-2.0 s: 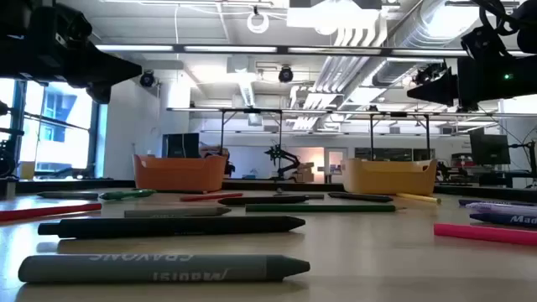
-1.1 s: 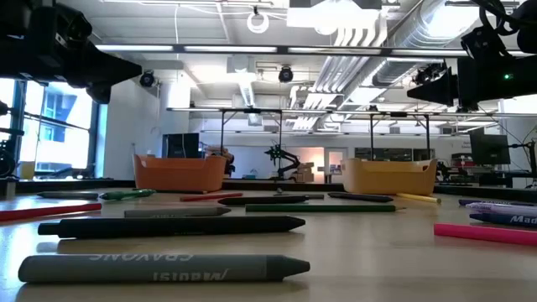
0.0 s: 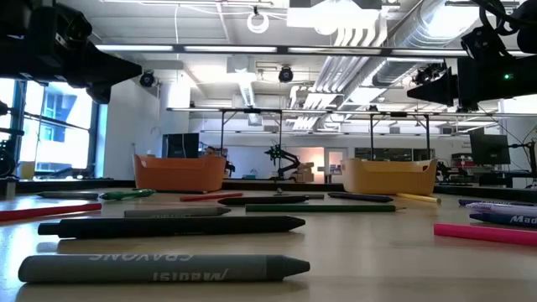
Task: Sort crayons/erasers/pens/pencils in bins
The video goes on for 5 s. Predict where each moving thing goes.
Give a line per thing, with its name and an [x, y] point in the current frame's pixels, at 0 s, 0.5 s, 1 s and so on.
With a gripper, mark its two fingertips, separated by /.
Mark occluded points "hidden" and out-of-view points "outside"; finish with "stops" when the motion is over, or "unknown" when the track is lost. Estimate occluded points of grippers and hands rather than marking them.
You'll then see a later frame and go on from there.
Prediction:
robot's right gripper: [408, 95]/[408, 95] [408, 79]/[408, 79] [413, 42]/[413, 42] [396, 62]/[396, 62] [385, 92]/[385, 92] [384, 123]/[384, 123] [384, 141]/[384, 141] [359, 149]/[359, 149] [360, 178]/[368, 178] [368, 197]/[378, 196] [376, 206]/[377, 206]

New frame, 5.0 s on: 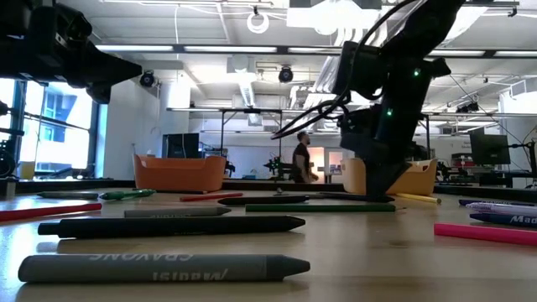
black pen: [357, 196] [366, 160] [376, 135] [388, 151] [397, 162] hidden hidden hidden hidden hidden hidden
robot's right gripper: [376, 206]/[377, 206] [375, 156]/[376, 156] [389, 129]/[390, 128] [405, 152]/[405, 151] [396, 162]/[396, 162] [401, 176]/[401, 175] [399, 176]/[398, 173] [406, 174]/[405, 173] [395, 159]/[395, 159] [394, 147]/[394, 147] [373, 124]/[373, 124]

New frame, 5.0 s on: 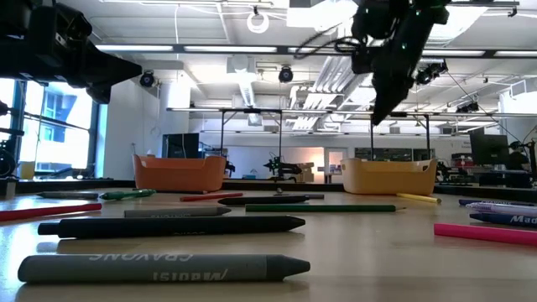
dark blue crayon: [497, 204] [497, 204] [497, 204] [497, 204] [497, 204] [508, 205] [510, 205] [510, 205] [502, 204] [482, 203] [477, 202]
robot's left gripper: [141, 69]/[141, 69] [141, 70]/[141, 70] [141, 69]/[141, 69] [141, 67]/[141, 67] [141, 52]/[141, 52] [141, 58]/[141, 58] [141, 59]/[141, 59] stops
robot's right gripper: [373, 124]/[373, 124] [344, 117]/[344, 117] [376, 133]/[376, 133] [457, 174]/[458, 174] [474, 187]/[478, 186] [483, 209]/[486, 209] [501, 187]/[512, 185] [489, 188]/[501, 186] [493, 206]/[503, 203] [474, 207]/[481, 204] [472, 207]/[474, 206]

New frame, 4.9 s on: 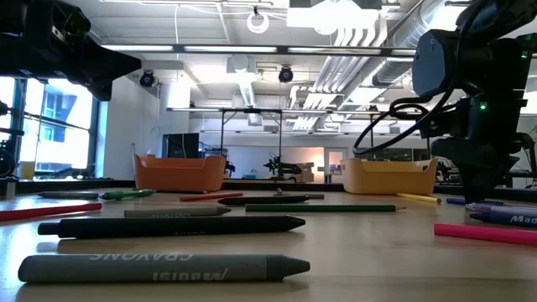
dark blue crayon: [476, 202] [481, 202] [483, 191] [459, 163] [407, 128] [367, 90] [336, 54] [295, 58] [288, 46] [291, 51] [276, 33]
robot's left gripper: [141, 63]/[141, 63] [141, 64]/[141, 64] [141, 62]/[141, 62] [139, 60]/[139, 60] [137, 58]/[137, 58] [136, 58]/[136, 58] [135, 49]/[135, 49] [139, 41]/[139, 41] [157, 18]/[157, 18] [195, 4]/[195, 4] [224, 22]/[223, 20]
robot's right gripper: [472, 207]/[476, 205] [476, 206]/[477, 206] [477, 193]/[477, 193] [462, 163]/[462, 164] [396, 118]/[396, 119] [364, 88]/[364, 88] [340, 44]/[340, 45] [289, 59]/[289, 59] [287, 41]/[287, 41] [290, 52]/[290, 53] [284, 22]/[284, 23]

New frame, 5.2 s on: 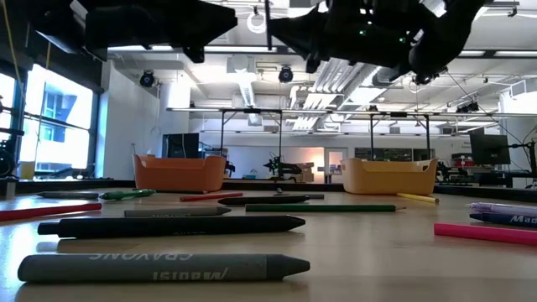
dark blue crayon: [268, 23] [258, 26] [248, 29] [239, 29] [234, 26] [229, 38] [221, 92] [209, 143] [201, 158] hidden hidden
robot's left gripper: [238, 20]/[236, 13] [243, 17]/[240, 6] [243, 17]/[240, 5] [255, 10]/[253, 3] [255, 7]/[254, 6] [240, 24]/[240, 24] [230, 111]/[230, 111] [218, 153]/[218, 153] [210, 162]/[210, 162] [210, 161]/[212, 162] [226, 112]/[227, 112]
robot's right gripper: [266, 26]/[266, 26] [246, 38]/[246, 38] [245, 33]/[245, 34] [240, 29]/[240, 30] [239, 32]/[240, 35] [245, 69]/[248, 75] [279, 94]/[279, 94] [285, 99]/[285, 99] stops

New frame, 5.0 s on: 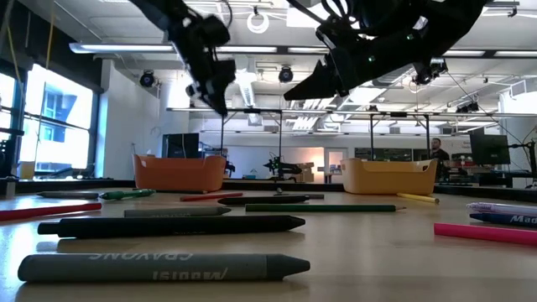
green pencil: [325, 208] [325, 208] [325, 208] [325, 208] [325, 208] [325, 208] [329, 209] [335, 210] stops
robot's left gripper: [226, 112]/[227, 112] [230, 77]/[230, 77] [225, 83]/[224, 82] [243, 135]/[241, 134] [260, 176]/[255, 177] [261, 205]/[256, 209] [247, 215]/[244, 216] [246, 214]/[246, 214] [253, 210]/[253, 210] [257, 207]/[257, 207] [260, 205]/[260, 205]
robot's right gripper: [284, 97]/[284, 97] [288, 105]/[288, 105] [295, 116]/[295, 116] [307, 126]/[307, 126] [316, 123]/[316, 123] [315, 122]/[315, 122] [315, 121]/[315, 121] [340, 149]/[339, 150] [400, 177]/[388, 180] [415, 193]/[404, 194] [412, 216]/[403, 213]

